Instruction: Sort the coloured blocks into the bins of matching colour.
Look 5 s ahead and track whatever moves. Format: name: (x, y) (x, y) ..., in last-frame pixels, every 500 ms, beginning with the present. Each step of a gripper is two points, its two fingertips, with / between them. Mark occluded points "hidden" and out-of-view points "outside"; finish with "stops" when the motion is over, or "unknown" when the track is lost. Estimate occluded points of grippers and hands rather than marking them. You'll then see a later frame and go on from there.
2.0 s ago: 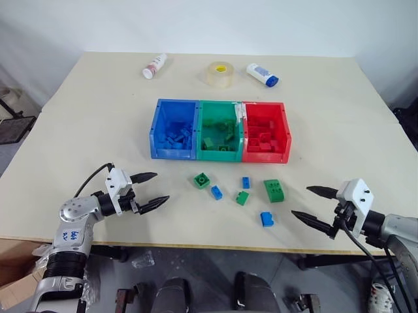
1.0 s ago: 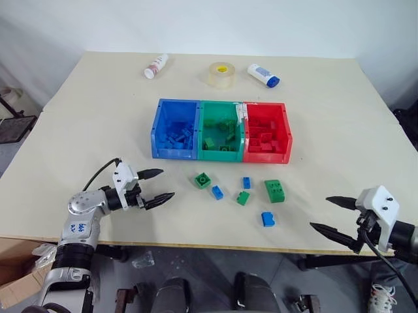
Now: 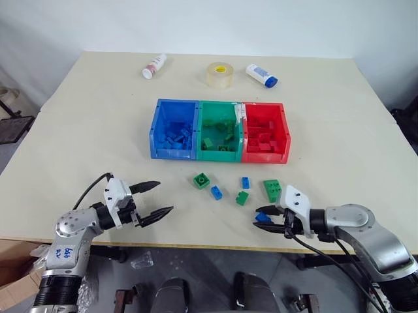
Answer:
blue block: (263, 219) (242, 174) (178, 125) (171, 138) (174, 138) (175, 138) (176, 138) (174, 138) (171, 138) stops
large green block: (273, 190) (270, 190) hidden (267, 190) (270, 190) (270, 190) (272, 190) (259, 156) (216, 127) (212, 133) (209, 134)
left gripper: (161, 183)/(174, 207) (162, 175)/(174, 200) (166, 172)/(179, 196) (169, 170)/(182, 194) (174, 173)/(185, 198) stops
right gripper: (255, 210)/(253, 223) (236, 165)/(231, 179) (175, 117)/(167, 128) (198, 124)/(185, 149) (286, 184)/(274, 209) (291, 180)/(274, 202) (276, 186)/(261, 197) (266, 157)/(257, 166) (233, 115)/(216, 134) (262, 167)/(249, 191) (282, 190)/(270, 217)

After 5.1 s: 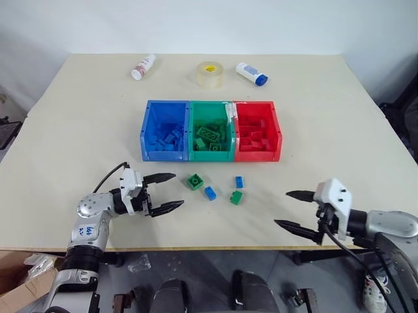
small green block: (236, 198) (238, 198) (229, 167) (218, 129) (222, 137) (221, 137) (222, 137) (223, 137) (221, 137) hidden hidden
small blue block: (239, 182) (240, 180) (239, 180) (238, 180) (238, 180) (237, 179) (238, 179) (235, 176) (223, 169) (175, 140) (165, 142)
left gripper: (176, 175)/(184, 201) (173, 179)/(182, 207) (173, 178)/(183, 206) (174, 177)/(185, 204) (174, 175)/(184, 203) (175, 174)/(184, 201) (173, 177)/(182, 205) (170, 181)/(180, 209) (171, 181)/(182, 209) (167, 182)/(179, 209) (167, 182)/(179, 209)
right gripper: (285, 194)/(274, 220) (235, 186)/(227, 211) (225, 154)/(216, 174) (215, 113)/(202, 132) (240, 141)/(226, 165) (271, 175)/(261, 202) (259, 173)/(249, 196) (236, 170)/(228, 186) (225, 162)/(218, 174) (179, 128)/(170, 146) (203, 142)/(192, 169)

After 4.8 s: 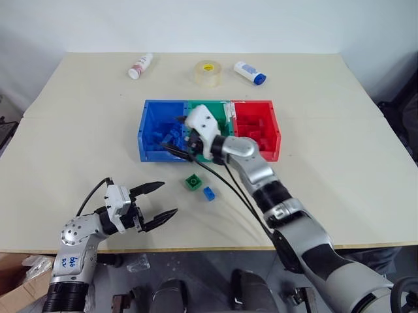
blue block: (168, 138) (168, 138) (171, 138) (173, 138) (177, 137) stops
large green block: hidden (210, 130) (212, 130) (215, 130) (219, 130) stops
small green block: hidden (221, 137) (223, 137) (226, 137) (230, 137) stops
small blue block: (165, 140) (165, 145) (168, 144) (171, 144) (174, 144) stops
small blue block: (208, 194) (208, 193) (210, 193) (213, 193) (215, 193) (217, 192) (218, 192) (219, 189) (215, 170) (195, 126) (175, 130)
square green block: (193, 182) (193, 182) (195, 182) (197, 181) (201, 181) (202, 181) hidden hidden (202, 183) stops
left gripper: (165, 183)/(178, 209) (168, 180)/(181, 207) (178, 182)/(192, 210) (188, 184)/(203, 212) (199, 180)/(215, 207) (210, 181)/(223, 208) (217, 179)/(226, 203) (221, 179)/(226, 195) (218, 164)/(223, 175) (200, 118)/(208, 127) (177, 100)/(192, 111)
right gripper: (176, 118)/(160, 144) (245, 177)/(240, 206) (257, 178)/(253, 206) (269, 178)/(265, 207) (272, 180)/(268, 210) (272, 183)/(268, 213) (269, 183)/(265, 213) (268, 181)/(263, 210) (267, 179)/(262, 209) (266, 179)/(260, 209) (265, 177)/(259, 206)

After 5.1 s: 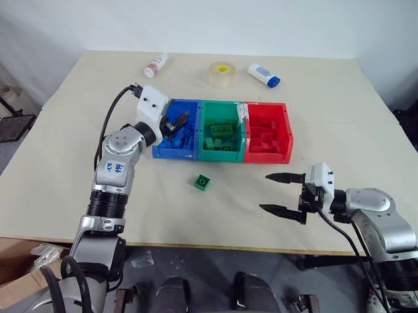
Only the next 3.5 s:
small blue block: (171, 138) (167, 140) (163, 141) (164, 140) (164, 140) (164, 140) hidden hidden
square green block: (202, 183) (200, 183) (197, 183) (198, 183) (198, 183) (203, 183) (214, 163) (226, 141)
left gripper: (172, 100)/(189, 112) (165, 127)/(183, 147) (142, 185)/(151, 212) (165, 171)/(174, 199) (195, 173)/(202, 199) (204, 175)/(208, 190) (209, 145)/(217, 165) (214, 112)/(226, 136)
right gripper: (265, 177)/(259, 205) (265, 176)/(260, 204) (267, 174)/(264, 203) (266, 174)/(265, 204) (265, 180)/(261, 210) (266, 176)/(263, 207) (270, 160)/(262, 189) (277, 142)/(263, 168)

